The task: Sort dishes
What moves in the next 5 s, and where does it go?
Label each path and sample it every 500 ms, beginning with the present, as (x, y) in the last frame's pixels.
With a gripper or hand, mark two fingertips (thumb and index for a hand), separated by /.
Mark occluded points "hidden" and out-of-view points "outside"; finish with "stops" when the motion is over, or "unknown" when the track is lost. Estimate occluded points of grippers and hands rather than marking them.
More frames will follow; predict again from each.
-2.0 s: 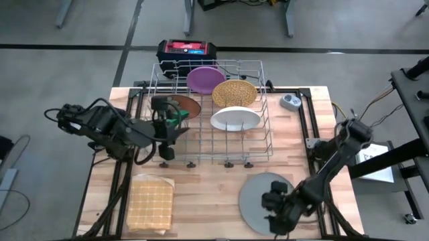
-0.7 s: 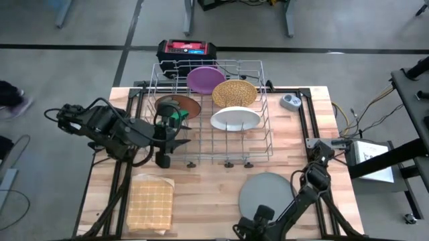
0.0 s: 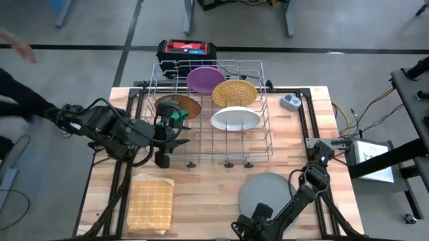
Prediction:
large grey plate: (268, 204) (269, 202) (261, 200) (251, 202) (244, 185) (235, 159) (213, 138) (192, 124) (188, 120) (190, 119) (191, 122)
person's hand: (25, 59)/(35, 62) (10, 141)/(15, 138) outside outside outside outside outside outside outside outside outside
robot's left gripper: (191, 129)/(190, 139) (191, 129)/(190, 139) (191, 129)/(191, 139) (191, 126)/(191, 137) (184, 119)/(183, 131) (166, 91)/(168, 103) (153, 79)/(156, 92) (124, 54)/(130, 67) (117, 53)/(122, 65) (121, 57)/(126, 70) (122, 58)/(127, 70)
robot's right gripper: (249, 229)/(253, 220) (250, 226)/(252, 220) (250, 227)/(250, 227) (251, 234)/(251, 234) (241, 221)/(241, 221) (226, 182)/(226, 182) (194, 165)/(194, 165) (178, 145)/(178, 145) (178, 142)/(178, 142) stops

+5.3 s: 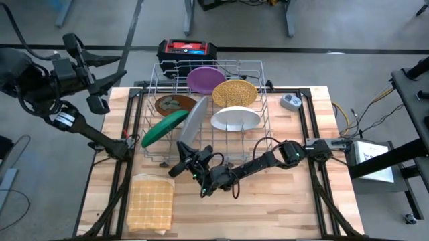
large grey plate: (192, 123) (193, 127) (194, 129) (194, 130) (201, 128) (207, 130) stops
robot's left gripper: (124, 59)/(129, 72) (131, 63)/(135, 75) (131, 63)/(135, 75) (131, 63)/(136, 75) (131, 63)/(136, 75) (131, 63)/(136, 75) (145, 76)/(148, 88) (162, 120)/(160, 131) (181, 134)/(181, 144) (170, 136)/(172, 145) (173, 145)/(176, 154)
robot's right gripper: (179, 141)/(179, 141) (178, 146)/(178, 146) (177, 149)/(177, 149) (174, 152)/(176, 150) (172, 156)/(178, 152) (171, 166)/(180, 158) (180, 187)/(187, 177) (240, 143)/(245, 137) (251, 138)/(252, 136) (233, 124)/(233, 122) (227, 126)/(226, 121)

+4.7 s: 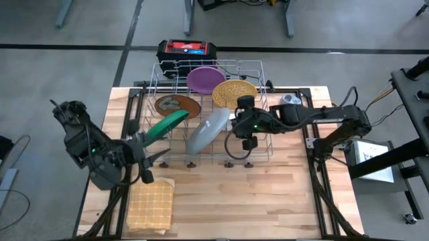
large grey plate: (208, 131) (206, 131) (205, 131) (204, 131) (200, 131) (196, 132) (193, 134) (191, 135) (190, 136) (192, 135) (195, 134)
robot's left gripper: (168, 138)/(171, 148) (176, 146)/(179, 155) (176, 145)/(180, 154) (175, 145)/(180, 154) (175, 145)/(179, 154) (175, 145)/(179, 154) (175, 145)/(179, 154) (175, 145)/(179, 154) (175, 145)/(179, 154) (175, 144)/(179, 153) (183, 153)/(186, 162)
robot's right gripper: (232, 124)/(231, 121) (227, 125)/(226, 118) (225, 121)/(224, 115) (221, 118)/(220, 115) (217, 112)/(217, 112) (212, 114)/(212, 113) (212, 114)/(212, 114) (210, 118)/(209, 117) (211, 120)/(209, 115) (218, 118)/(216, 110) (236, 127)/(233, 119)

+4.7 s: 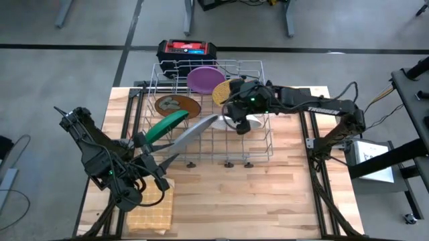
large grey plate: (192, 135) (197, 133) (203, 132) stops
person's hand: outside outside outside (70, 103)/(73, 108) (128, 61)/(128, 69) (170, 49)/(168, 58) (190, 47)/(187, 57) (188, 50)/(186, 59) (187, 51)/(184, 59) (190, 47)/(188, 57) (190, 47)/(188, 56)
robot's left gripper: (175, 144)/(179, 153) (193, 168)/(194, 178) (190, 156)/(193, 165) (182, 151)/(184, 161) (199, 161)/(197, 170) (173, 138)/(174, 145) (157, 114)/(157, 114) (141, 102)/(141, 102) (136, 99)/(136, 99) (140, 102)/(140, 102) (141, 102)/(141, 102)
robot's right gripper: (224, 114)/(222, 105) (243, 136)/(241, 130) (254, 147)/(252, 141) (257, 146)/(256, 141) (250, 149)/(249, 145) (264, 146)/(264, 145) (262, 146)/(262, 145) (262, 146)/(262, 146) (261, 147)/(261, 146) (268, 146)/(268, 146) (274, 145)/(274, 145)

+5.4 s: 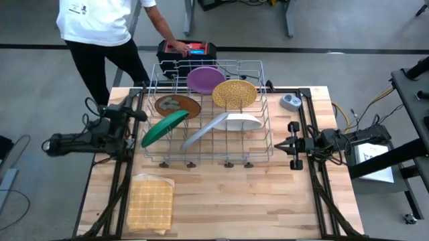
person's hand: (190, 48)/(188, 56) (190, 48)/(188, 57) (190, 48)/(188, 57) (190, 48)/(188, 57) (151, 49)/(152, 57) outside (35, 22)/(41, 29) outside outside outside outside
robot's left gripper: (128, 95)/(128, 95) (128, 83)/(128, 83) (129, 77)/(129, 77) stops

